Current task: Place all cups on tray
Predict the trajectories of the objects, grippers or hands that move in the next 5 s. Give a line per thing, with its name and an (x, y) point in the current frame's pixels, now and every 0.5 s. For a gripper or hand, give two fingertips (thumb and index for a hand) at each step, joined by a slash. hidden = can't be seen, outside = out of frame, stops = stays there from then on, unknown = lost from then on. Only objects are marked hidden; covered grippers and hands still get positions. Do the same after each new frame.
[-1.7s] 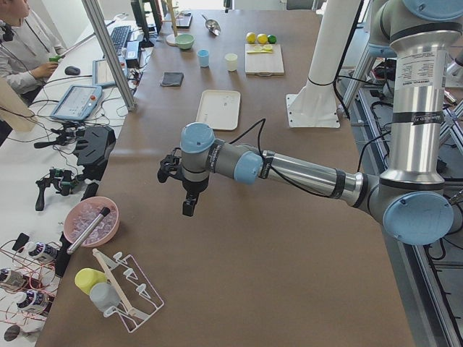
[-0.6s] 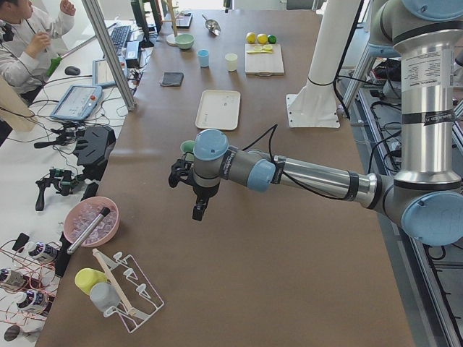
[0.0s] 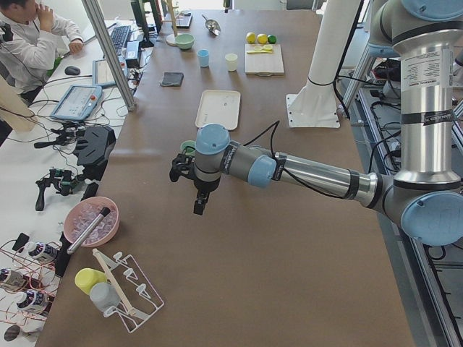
pink cup: hidden (232, 160) (232, 160) (232, 160) (232, 160) (231, 157) (229, 153) (227, 146) (223, 124) (222, 113) (223, 113)
hand on the left: (41, 9)/(41, 4) (45, 10)/(44, 4) (46, 11)/(44, 5) (44, 11)/(42, 5) (45, 12)/(43, 5) (47, 11)/(45, 5) (49, 11)/(47, 6) (50, 11)/(49, 6) (49, 13)/(49, 9) stops
robot's left gripper: (200, 212)/(207, 190) (208, 189)/(212, 168) (218, 175)/(221, 157) (226, 167)/(228, 151) (229, 165)/(230, 153) (229, 162)/(229, 160) (229, 158)/(229, 157) (226, 151)/(226, 150) (221, 122)/(221, 121) (223, 117)/(223, 117) (224, 119)/(224, 118)
robot's right gripper: (227, 15)/(225, 9) (226, 21)/(226, 16) (228, 31)/(228, 27) (229, 40)/(228, 35) (229, 46)/(228, 41) (228, 53)/(227, 48) (229, 60)/(229, 55) (230, 61)/(230, 58) (226, 63)/(226, 63) (227, 76)/(227, 76) (230, 86)/(230, 85)

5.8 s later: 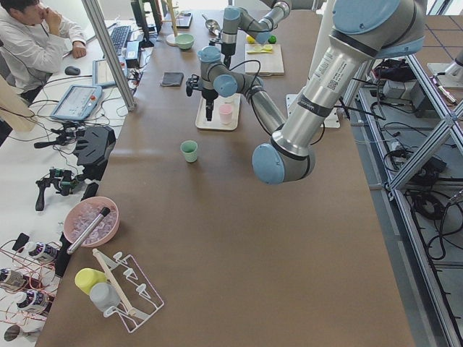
green cup: (190, 151) (190, 151) (190, 151) (190, 151) (192, 147) (193, 129) (199, 116) (205, 115) stops
robot's left gripper: (208, 121)/(210, 110) (186, 138)/(191, 125) (180, 158)/(185, 145) (183, 162)/(187, 153) (191, 156)/(191, 155) (191, 134)/(191, 133) (199, 121)/(199, 120) (208, 119)/(208, 119) (209, 121)/(209, 119) (204, 119)/(205, 107) (202, 119)/(203, 105)
robot's right gripper: (225, 80)/(226, 75) (213, 53)/(215, 47) (208, 45)/(209, 38) (204, 37)/(204, 31) (205, 42)/(205, 35) (207, 52)/(207, 45) (206, 56)/(206, 50) (203, 58)/(203, 58) (210, 73)/(210, 73) (215, 84)/(215, 84) (212, 88)/(213, 87)

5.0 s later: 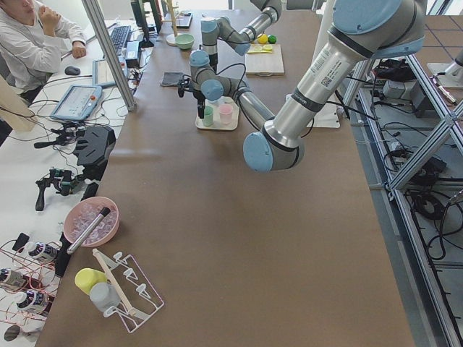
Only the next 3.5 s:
hand on the left: (41, 13)/(41, 7) (32, 14)/(32, 6) (23, 14)/(23, 5) (16, 15)/(17, 4) (18, 17)/(20, 5) (23, 16)/(23, 5) (19, 17)/(18, 8) (15, 17)/(13, 12)
robot's left gripper: (202, 119)/(203, 105) (197, 129)/(201, 115) (185, 158)/(194, 144) (195, 195)/(204, 176) (200, 206)/(208, 186) (199, 211)/(206, 189) (197, 209)/(205, 188) (196, 208)/(204, 186)
robot's right gripper: (213, 88)/(213, 87) (207, 60)/(210, 55) (211, 33)/(212, 28) (219, 18)/(218, 12) (222, 15)/(222, 9) stops

